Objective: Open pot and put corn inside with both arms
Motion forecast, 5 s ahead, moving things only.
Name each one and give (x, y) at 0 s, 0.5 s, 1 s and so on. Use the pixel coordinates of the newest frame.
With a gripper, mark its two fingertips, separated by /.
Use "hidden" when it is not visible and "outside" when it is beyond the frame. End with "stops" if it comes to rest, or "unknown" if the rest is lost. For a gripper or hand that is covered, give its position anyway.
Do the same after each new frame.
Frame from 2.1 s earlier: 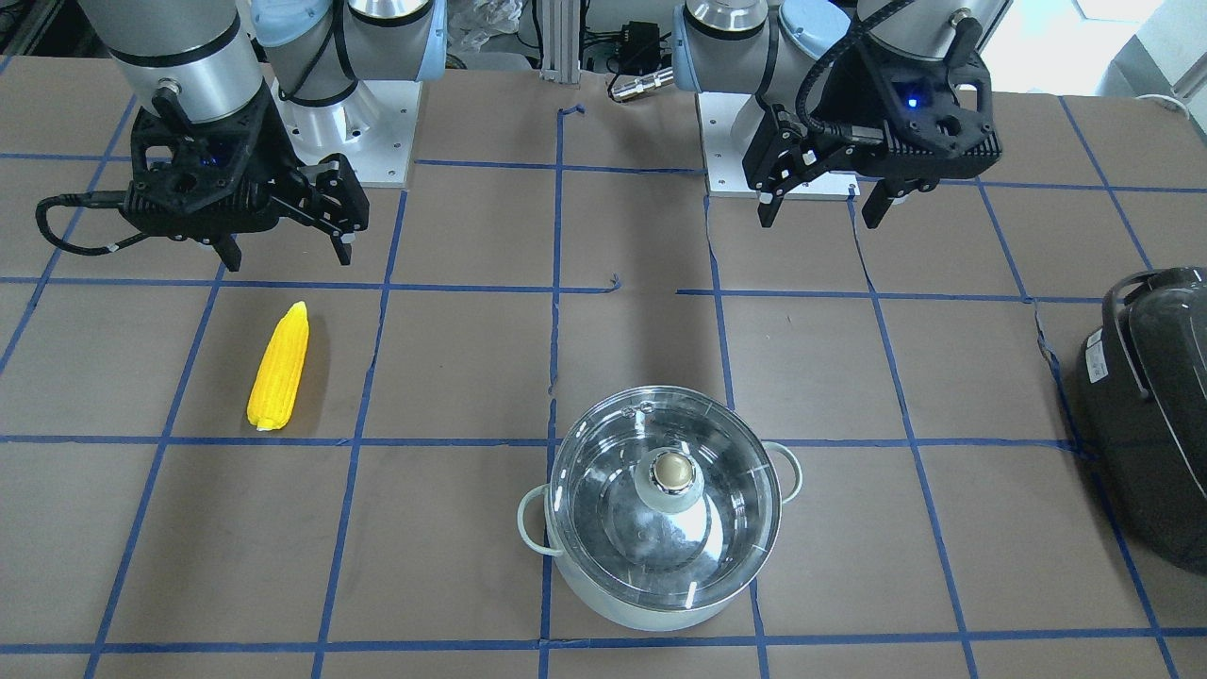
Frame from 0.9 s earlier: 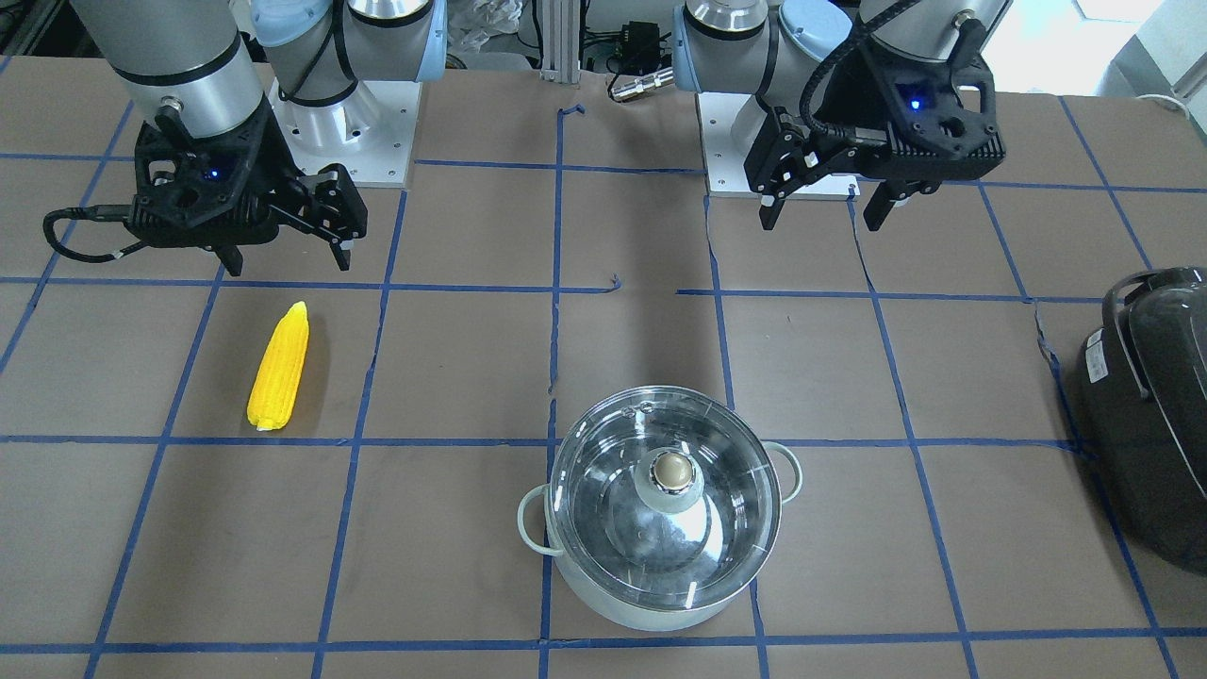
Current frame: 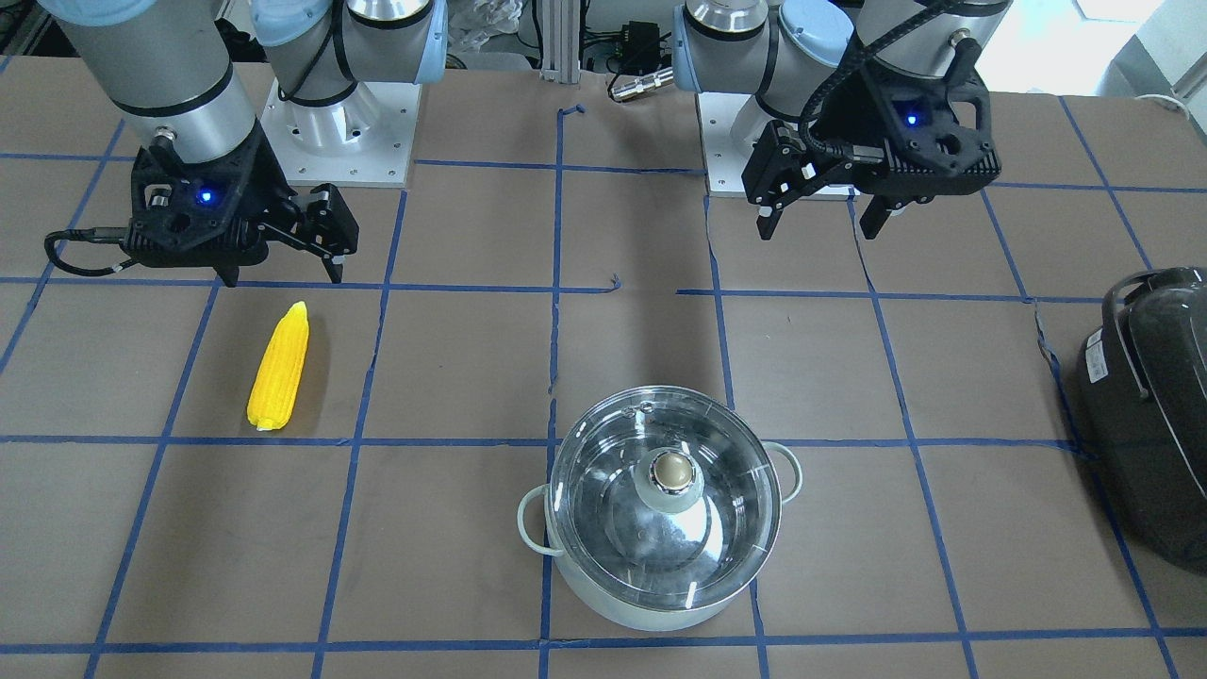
yellow corn cob: (279, 366) (279, 366) (279, 366) (279, 366) (279, 366) (279, 366) (277, 369) (268, 379) (273, 397) (407, 418) (579, 432)
glass pot lid with knob: (664, 494) (664, 494) (664, 494) (664, 494) (665, 494) (668, 494) (705, 495) (831, 497) (945, 482) (943, 466) (907, 466)
robot's left gripper: (860, 234)/(766, 234) (851, 278)/(760, 281) (785, 402)/(696, 406) (736, 464)/(650, 469) (713, 476)/(630, 479) (698, 477)/(635, 479) (701, 474)/(654, 474) (840, 483)/(788, 481) (997, 467)/(951, 461) (963, 456)/(924, 450) (930, 460)/(895, 455)
robot's right gripper: (336, 276)/(240, 279) (328, 287)/(234, 289) (291, 341)/(207, 338) (303, 398)/(230, 396) (308, 401)/(238, 401) (313, 386)/(245, 386) (309, 386)/(252, 387) (283, 397)/(256, 398) (290, 424)/(259, 427) (433, 439)/(398, 441) (617, 461)/(581, 460)

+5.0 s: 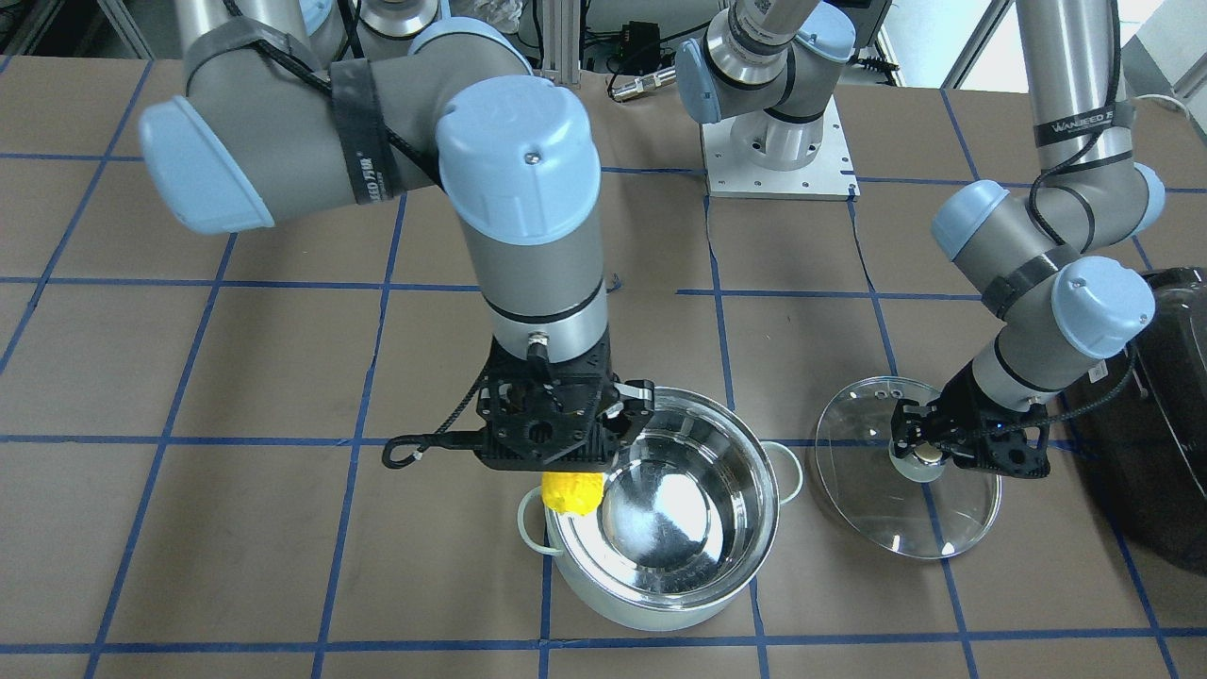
yellow corn cob: (579, 432) (652, 458) (663, 481) (663, 502) stops
robot's left gripper: (930, 460)/(895, 455) (955, 462)/(890, 451) (985, 421)/(908, 407) (939, 336)/(849, 328) (894, 280)/(799, 276) (885, 274)/(788, 268) stops
robot's right gripper: (617, 461)/(581, 460) (681, 478)/(645, 478) (697, 489)/(650, 489) (719, 481)/(634, 483) (652, 453)/(559, 461) (459, 380)/(361, 388) (417, 273)/(317, 283) (394, 262)/(294, 274) (356, 253)/(249, 261) (339, 247)/(225, 253) (348, 248)/(236, 256)

